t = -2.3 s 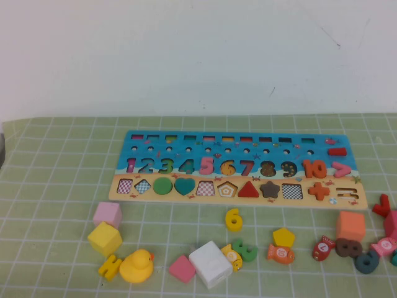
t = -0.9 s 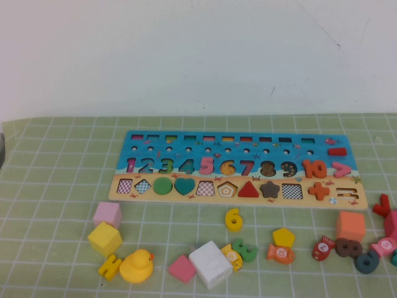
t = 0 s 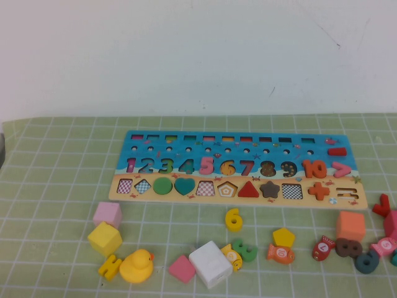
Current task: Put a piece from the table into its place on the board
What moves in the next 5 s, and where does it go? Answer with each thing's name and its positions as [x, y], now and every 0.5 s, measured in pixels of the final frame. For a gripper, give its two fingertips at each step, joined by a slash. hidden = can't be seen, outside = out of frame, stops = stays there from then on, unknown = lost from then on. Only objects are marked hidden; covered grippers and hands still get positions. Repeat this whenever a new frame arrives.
robot's left gripper: outside outside outside outside outside outside outside [75, 203]/[75, 203] [173, 172]/[173, 172] [225, 201]/[236, 204] [219, 209]/[241, 214]

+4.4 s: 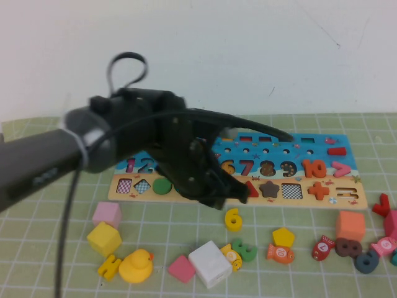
yellow number 6 piece: [233, 220] [233, 220] [233, 220] [233, 220] [233, 219] [234, 197] [239, 155] [232, 161] [228, 165] stops
robot's left gripper: [217, 202]/[221, 203] [218, 209]/[241, 213] [221, 210]/[244, 214] [223, 210]/[245, 214] [226, 213]/[245, 217] [227, 202]/[243, 206] [231, 141]/[245, 143] [223, 155]/[236, 157] [227, 161]/[235, 162] [225, 160]/[233, 160] [231, 132]/[237, 134]

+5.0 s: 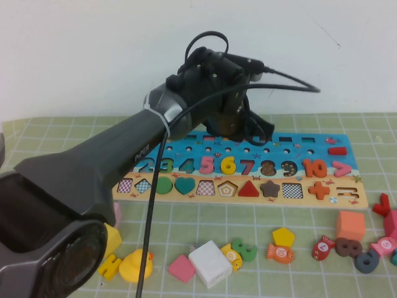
robot's left gripper: [231, 132]/[237, 134] [194, 45]/[194, 45] outside [122, 72]/[122, 72] [126, 231]/[126, 231] [109, 295]/[109, 295] outside outside outside outside outside

